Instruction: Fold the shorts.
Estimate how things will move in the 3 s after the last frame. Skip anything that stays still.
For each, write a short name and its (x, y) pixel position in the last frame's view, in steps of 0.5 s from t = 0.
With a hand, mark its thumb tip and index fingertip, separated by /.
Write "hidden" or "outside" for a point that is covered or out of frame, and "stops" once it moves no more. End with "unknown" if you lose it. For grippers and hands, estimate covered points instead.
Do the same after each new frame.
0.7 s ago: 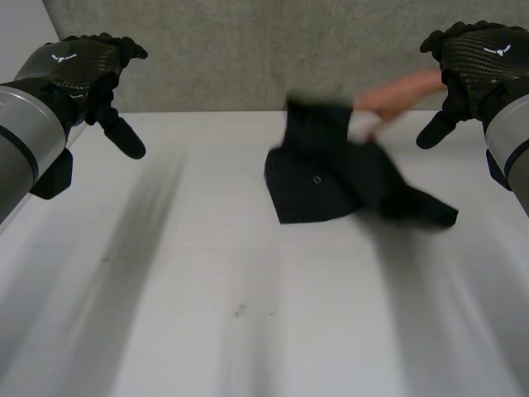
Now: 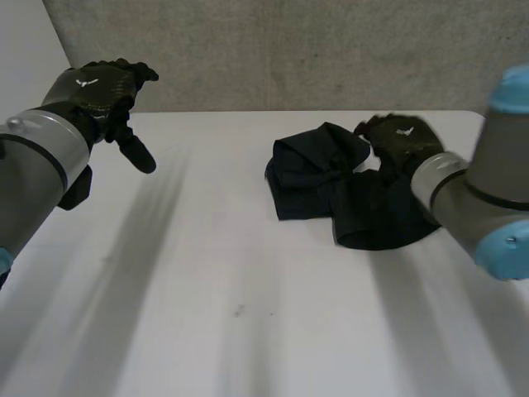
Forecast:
black shorts: (351, 188) (338, 176) (272, 161) (297, 204) (317, 238) stops
left robot hand: (150, 168)/(157, 78) (153, 171)/(160, 84) (130, 135)/(129, 36) (170, 181)/(178, 92) (201, 223)/(216, 147) (192, 233)/(204, 164) (179, 233)/(193, 159)
right robot hand: (378, 189)/(355, 132) (350, 201)/(334, 153) (269, 93)/(258, 55) (309, 210)/(284, 159) (333, 315)/(299, 257) (309, 331)/(282, 292) (301, 321)/(276, 302)

